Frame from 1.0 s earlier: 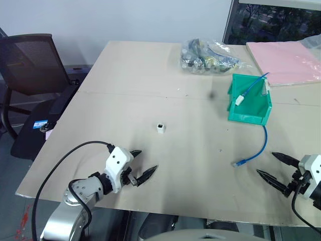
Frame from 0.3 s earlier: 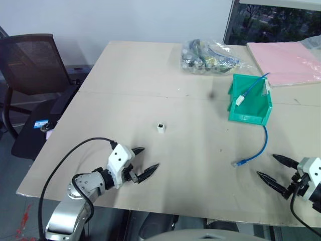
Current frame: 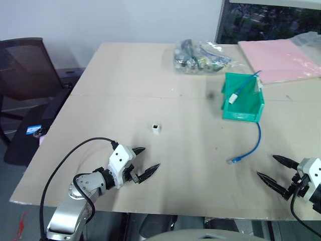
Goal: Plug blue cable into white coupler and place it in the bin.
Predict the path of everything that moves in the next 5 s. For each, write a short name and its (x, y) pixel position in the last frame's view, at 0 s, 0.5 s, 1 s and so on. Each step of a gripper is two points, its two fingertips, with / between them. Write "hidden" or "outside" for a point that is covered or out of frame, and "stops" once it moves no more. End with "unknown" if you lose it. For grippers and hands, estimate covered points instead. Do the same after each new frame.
blue network cable: (254, 148) (243, 144) (242, 143) (243, 143) (238, 143) (231, 142) (223, 141) (227, 133) (232, 123) (237, 118) (238, 117)
white coupler: (156, 129) (146, 130) (146, 130) (146, 130) hidden hidden hidden hidden hidden hidden hidden
left gripper: (145, 148)/(160, 164) (147, 146)/(162, 163) (170, 147)/(170, 176) (168, 144)/(169, 172) (175, 141)/(176, 166) (183, 136)/(185, 159) (192, 131)/(194, 152) (199, 133)/(200, 144) (207, 131)/(208, 136) (211, 131)/(213, 134) (209, 128)/(213, 134)
right gripper: (272, 156)/(257, 172) (271, 153)/(256, 171) (237, 142)/(232, 166) (224, 147)/(223, 161) (225, 146)/(222, 158) (227, 141)/(221, 158) (229, 136)/(219, 157) (225, 130)/(216, 146) (217, 124)/(212, 133) (213, 122)/(211, 126) (213, 121)/(212, 123)

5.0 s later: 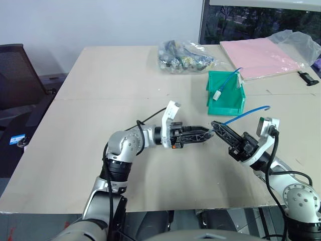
blue network cable: (238, 117) (244, 112) (243, 112) (244, 112) (229, 110) (221, 110) (217, 109) (216, 110) (217, 101) (217, 92) (226, 69)
white coupler: hidden hidden (146, 129) (151, 125) (186, 137) (197, 142) (196, 142) (196, 143) (196, 135) (196, 127) (204, 107)
left gripper: (211, 130)/(214, 135) (183, 116)/(193, 126) (152, 124)/(167, 128) (149, 123)/(158, 124) (188, 136)/(191, 142) (200, 140)/(202, 148) (199, 141)/(201, 149) (199, 140)/(200, 149) (196, 134)/(198, 147) (194, 128)/(197, 145) (188, 110)/(195, 128)
right gripper: (213, 121)/(211, 124) (219, 117)/(217, 119) (218, 117)/(216, 119) (218, 119)/(216, 121) (204, 129)/(203, 133) (196, 133)/(194, 138) (191, 132)/(190, 137) (192, 134)/(191, 138) (193, 124)/(192, 128) (195, 114)/(193, 118) (203, 93)/(202, 97)

